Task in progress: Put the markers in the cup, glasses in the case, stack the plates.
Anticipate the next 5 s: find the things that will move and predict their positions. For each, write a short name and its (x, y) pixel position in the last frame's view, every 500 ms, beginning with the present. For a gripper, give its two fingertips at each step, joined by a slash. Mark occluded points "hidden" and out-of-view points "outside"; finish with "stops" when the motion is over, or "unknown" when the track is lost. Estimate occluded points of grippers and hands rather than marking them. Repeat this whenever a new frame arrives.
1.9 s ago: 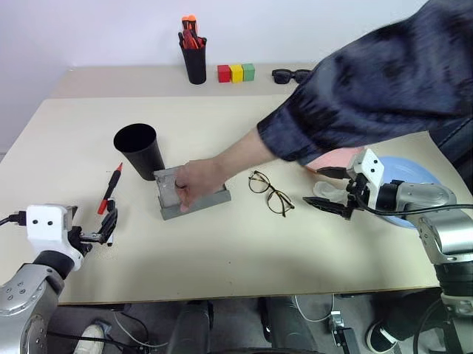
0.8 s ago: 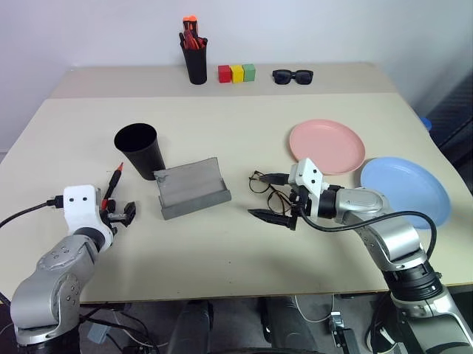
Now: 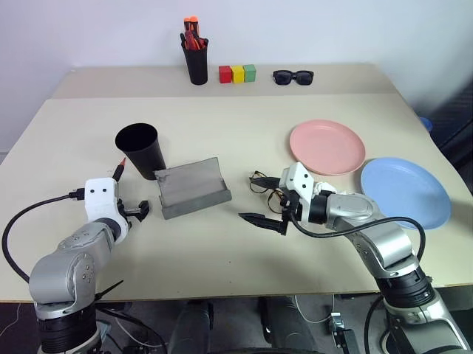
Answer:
black and white marker: hidden (117, 221) (117, 221) (119, 176) (120, 131) hidden (141, 153) (143, 152) (142, 152) (147, 151) (146, 151)
red and black marker: (113, 182) (113, 182) (111, 183) (111, 183) (111, 183) hidden (111, 183) (111, 183) (102, 172) (56, 118) (101, 86)
left gripper: (111, 200)/(146, 202) (107, 202)/(143, 204) (113, 204)/(123, 201) (113, 157)/(124, 155) (113, 110)/(124, 109) (113, 95)/(130, 96) (74, 99)/(109, 96) (31, 138)/(73, 136) (89, 162)/(112, 161) (44, 102)/(54, 100) (93, 65)/(100, 64)
right gripper: (238, 215)/(249, 181) (239, 216)/(251, 183) (234, 222)/(243, 185) (219, 193)/(235, 159) (204, 164)/(227, 133) (195, 154)/(220, 124) (193, 158)/(217, 127) (195, 165)/(218, 133) (204, 184)/(222, 147) (205, 188)/(223, 151) (213, 160)/(235, 127)

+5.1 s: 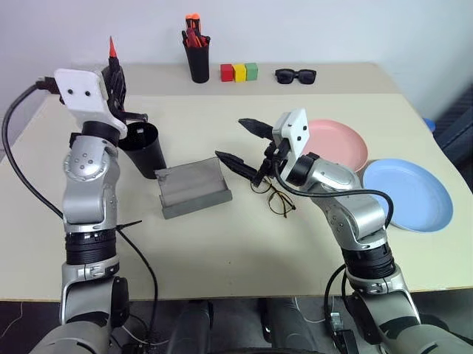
red and black marker: (116, 81) (123, 106) hidden (148, 149) (151, 149) (151, 149) (151, 149) (151, 149) (150, 149) (147, 150) (151, 149)
gray glasses case: (192, 188) (192, 188) (192, 188) (192, 188) (192, 188) (200, 194) (208, 210) stops
round tortoiseshell eyeglasses: (271, 193) (271, 193) (271, 193) (271, 193) (271, 193) (271, 193) (271, 193) (271, 193) (271, 185) (238, 174) (211, 207)
left gripper: (109, 59)/(117, 58) (117, 86)/(123, 86) (104, 97)/(136, 99) (137, 141)/(161, 152) (177, 196)/(195, 219) (192, 211)/(201, 218) (201, 221)/(200, 244) (188, 204)/(196, 222) (173, 205)/(185, 220) (148, 211)/(163, 221) (145, 209)/(159, 220)
right gripper: (215, 152)/(238, 120) (217, 153)/(239, 121) (216, 156)/(238, 123) (236, 177)/(252, 142) (260, 204)/(269, 166) (260, 206)/(269, 167) (268, 212)/(281, 184) (264, 198)/(282, 178) (267, 188)/(275, 178) (234, 176)/(237, 171) (210, 204)/(213, 196)

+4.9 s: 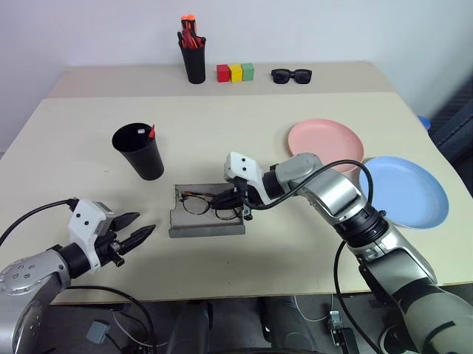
gray glasses case: (208, 211) (208, 211) (208, 211) (207, 216) (211, 239) (211, 248) stops
round tortoiseshell eyeglasses: (211, 205) (207, 217) (206, 221) (206, 227) (208, 247) (208, 249) hidden hidden hidden hidden hidden
pink plate: (326, 146) (326, 146) (326, 146) (326, 146) (326, 146) (326, 146) (326, 146) (335, 147) (381, 149) (404, 173) (409, 190)
left gripper: (140, 214)/(156, 226) (167, 192)/(173, 197) (196, 175)/(198, 178) (206, 179)/(209, 182) (213, 201)/(216, 205) (214, 227)/(217, 231) (205, 205)/(208, 208) (209, 187)/(211, 190) (219, 183)/(221, 185) (224, 182)/(226, 185) (220, 182)/(222, 185)
right gripper: (209, 204)/(212, 200) (216, 204)/(219, 182) (248, 214)/(253, 184) (268, 221)/(277, 191) (269, 215)/(279, 186) (268, 212)/(277, 184) (293, 181)/(308, 160) (305, 174)/(316, 162) (351, 174)/(360, 167) (349, 188)/(362, 172) (331, 196)/(340, 181)

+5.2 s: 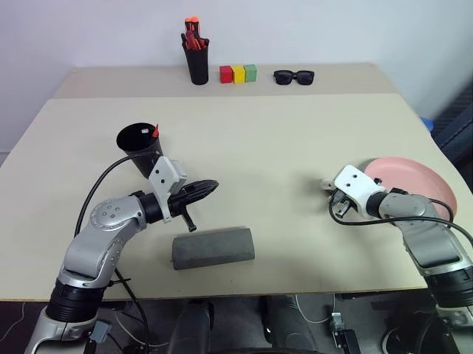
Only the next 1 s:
crumpled white tissue: (335, 191) (368, 194) (393, 199)
left gripper: (217, 181)/(219, 184) (178, 184)/(181, 187) (140, 186)/(143, 189)
right gripper: (328, 195)/(333, 187) (335, 177)/(345, 165) (335, 162)/(350, 148)

